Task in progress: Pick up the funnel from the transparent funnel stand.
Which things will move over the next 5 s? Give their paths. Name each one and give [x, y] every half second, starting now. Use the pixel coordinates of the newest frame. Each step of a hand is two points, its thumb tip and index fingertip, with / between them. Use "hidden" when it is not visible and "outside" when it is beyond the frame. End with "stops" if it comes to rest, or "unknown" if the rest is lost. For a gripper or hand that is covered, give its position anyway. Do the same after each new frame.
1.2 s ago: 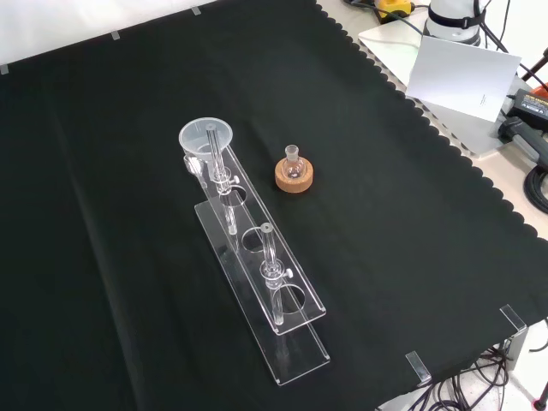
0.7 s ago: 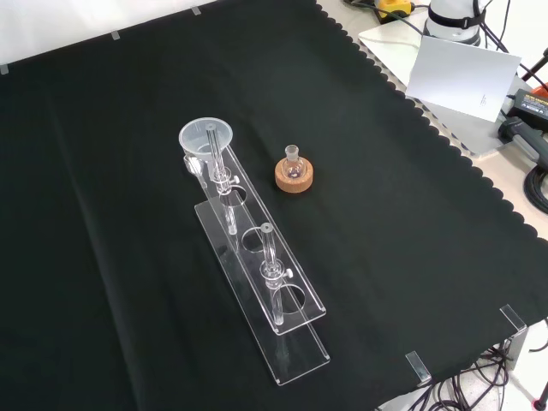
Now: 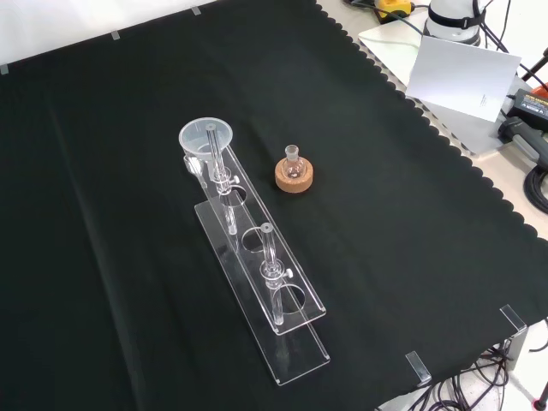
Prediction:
five-fingered robot hand: outside outside outside [234, 50]/[164, 42] [236, 83]/[158, 74] [236, 113]/[153, 106] [241, 127]/[156, 125] [249, 134]/[162, 135] [254, 141]/[166, 146] [254, 146]/[166, 155] [252, 149]/[167, 158]

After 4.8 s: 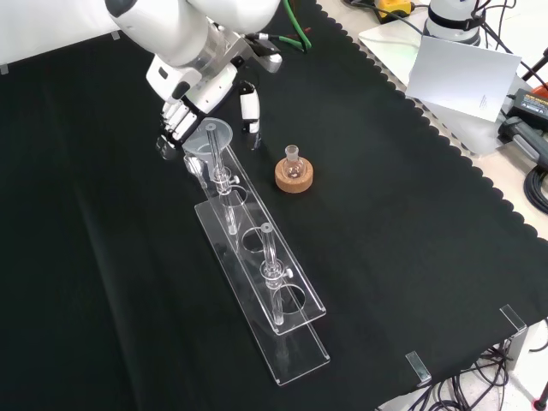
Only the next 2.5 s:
translucent plastic funnel: [205, 141] [206, 141] [208, 140] [208, 128] [211, 100] [217, 77]
five-fingered robot hand: [253, 148]/[167, 158] [248, 148]/[169, 156] [242, 146]/[172, 152] [243, 137]/[172, 139] [248, 111]/[174, 108] [253, 91]/[179, 84]

